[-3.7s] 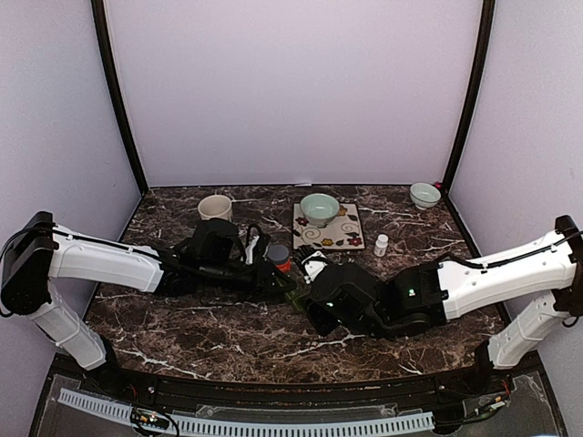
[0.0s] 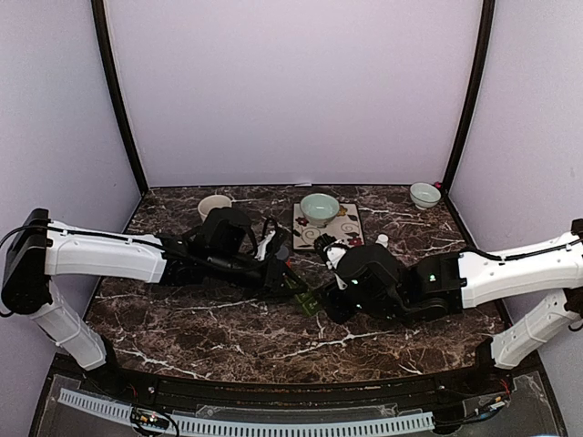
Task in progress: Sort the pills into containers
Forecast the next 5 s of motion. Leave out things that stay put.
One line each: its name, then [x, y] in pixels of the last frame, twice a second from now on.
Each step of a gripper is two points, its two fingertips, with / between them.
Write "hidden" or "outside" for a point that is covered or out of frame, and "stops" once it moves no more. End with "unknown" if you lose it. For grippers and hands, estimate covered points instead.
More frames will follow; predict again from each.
robot's right gripper: [313, 294]/[330, 283] [294, 307]/[318, 289] [301, 305]/[320, 291] [304, 305]/[320, 293] [309, 302]/[324, 292] [318, 293]/[331, 286] [317, 297]/[333, 288] [298, 311]/[319, 296] [305, 311]/[323, 298] [317, 299]/[320, 297] [320, 297]/[321, 297]

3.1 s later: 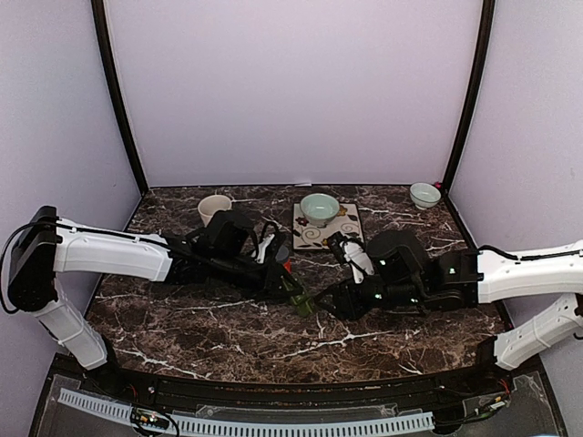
green pill organizer: [298, 298] [297, 299] [299, 300] [301, 299] [302, 295] [314, 286] [317, 287] [308, 308] [308, 310] [312, 305] [313, 301]
robot's left gripper: [294, 294]/[301, 292] [294, 295]/[301, 293] [294, 295]/[301, 293] [297, 293]/[303, 291] [298, 290]/[304, 288] [294, 287]/[305, 282] [292, 271]/[302, 267] [269, 256]/[280, 255] [262, 264]/[273, 264] stops
robot's right gripper: [315, 300]/[331, 291] [298, 311]/[318, 296] [306, 310]/[323, 298] [317, 298]/[319, 297] [320, 297]/[321, 296] [330, 292]/[331, 292] [331, 292]/[332, 291] [321, 311]/[322, 310] [324, 311]/[325, 310] [326, 303]/[328, 302] [328, 296]/[332, 295]

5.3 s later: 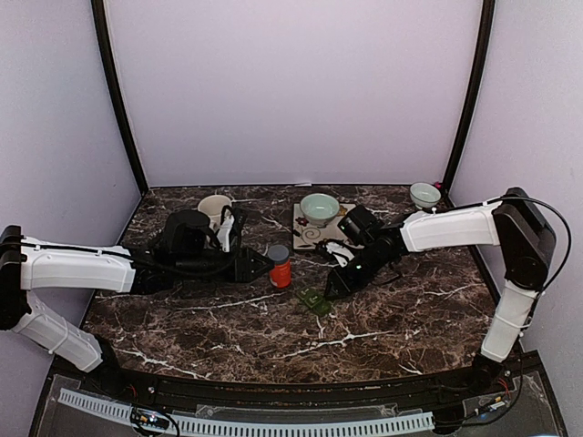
orange pill bottle with grey cap: [279, 266] [279, 266] [279, 266] [279, 266] [279, 266] [279, 266] [279, 266] [279, 266] [278, 257] [276, 245] [279, 243]
robot's left gripper: [262, 264]/[272, 264] [257, 263]/[269, 263] [224, 241]/[240, 240] [194, 238]/[219, 233] [199, 248]/[228, 246] [196, 252]/[225, 250] [197, 255]/[226, 254] [197, 255]/[226, 254] [200, 258]/[230, 257] [216, 254]/[243, 253] [231, 244]/[251, 243]
robot's right gripper: [326, 297]/[335, 293] [321, 285]/[334, 277] [330, 220]/[350, 211] [313, 190]/[349, 177] [276, 217]/[302, 205] [259, 245]/[287, 232] [261, 260]/[289, 247] [267, 260]/[290, 249] [272, 258]/[288, 251] [271, 237]/[289, 233] [280, 228]/[298, 227]

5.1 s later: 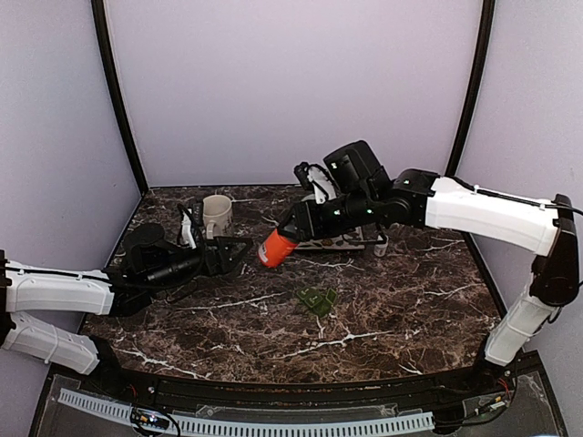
orange pill bottle with grey cap: [280, 243] [275, 239] [271, 236] [268, 235] [269, 240] [269, 241] [271, 243] [270, 239] [267, 226] [266, 228] [264, 231]
robot's left gripper: [232, 243]/[251, 241] [242, 241]/[254, 239] [258, 248]/[258, 247] [259, 248]/[256, 248] [259, 255]/[256, 255] [260, 252]/[255, 252] [261, 257]/[253, 254] [259, 251]/[250, 250] [254, 233]/[251, 238] [249, 234]/[250, 242] [249, 235]/[250, 244]
robot's right gripper: [279, 230]/[297, 229] [279, 224]/[294, 225] [277, 224]/[289, 227] [276, 218]/[287, 222] [278, 227]/[286, 231] [286, 234]/[290, 228] [290, 245]/[295, 230] [294, 258]/[304, 236] [307, 246]/[321, 231] [305, 224]/[318, 232] [287, 208]/[300, 225]

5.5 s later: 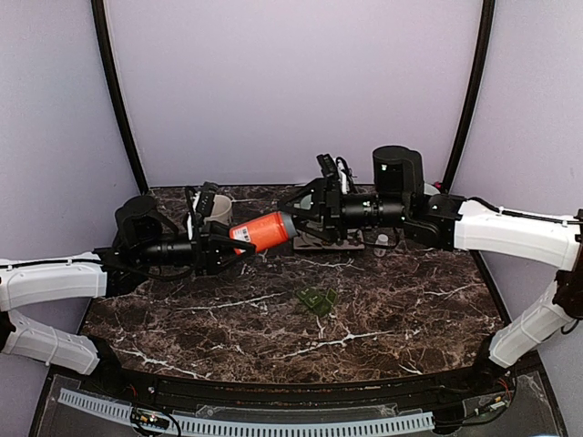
orange pill bottle with grey cap: [263, 233] [266, 236] [266, 231] [273, 226] [278, 228] [279, 228] [275, 215] [272, 216] [271, 221] [271, 223] [273, 226]
robot's left gripper: [252, 239]/[253, 250] [254, 241]/[256, 252] [254, 236]/[256, 247] [261, 233]/[259, 241] [272, 242]/[265, 241] [271, 242]/[263, 241] [265, 226]/[261, 231] [260, 227]/[261, 235] [259, 229]/[260, 239] stops
robot's right gripper: [279, 206]/[292, 223] [278, 215]/[288, 227] [282, 216]/[291, 226] [291, 218]/[298, 215] [303, 229]/[308, 212] [302, 238]/[310, 211] [314, 237]/[325, 216] [307, 208]/[320, 207] [292, 197]/[306, 209] [288, 204]/[298, 219] [288, 206]/[295, 214]

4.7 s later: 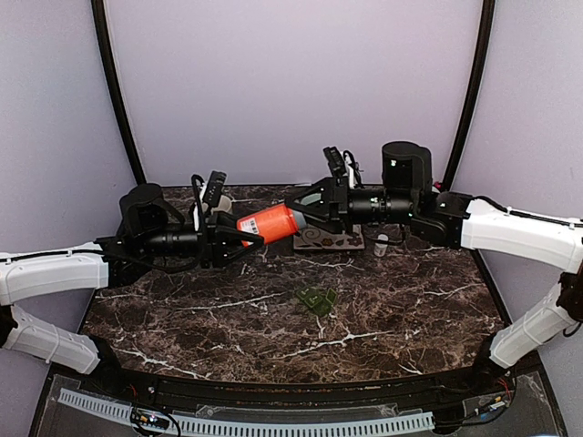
orange pill bottle with grey cap: [271, 224] [273, 227] [279, 231] [281, 231] [281, 232] [281, 234] stops
robot's left gripper: [260, 231]/[262, 242] [262, 235]/[262, 245] [271, 243]/[266, 248] [271, 244]/[267, 248] stops
robot's right gripper: [287, 204]/[294, 213] [289, 211]/[296, 213] [301, 225]/[305, 212] [302, 226]/[306, 210] [302, 227]/[306, 210] [301, 231]/[307, 210] [300, 232]/[307, 209] [297, 231]/[305, 207] [296, 224]/[304, 200] stops

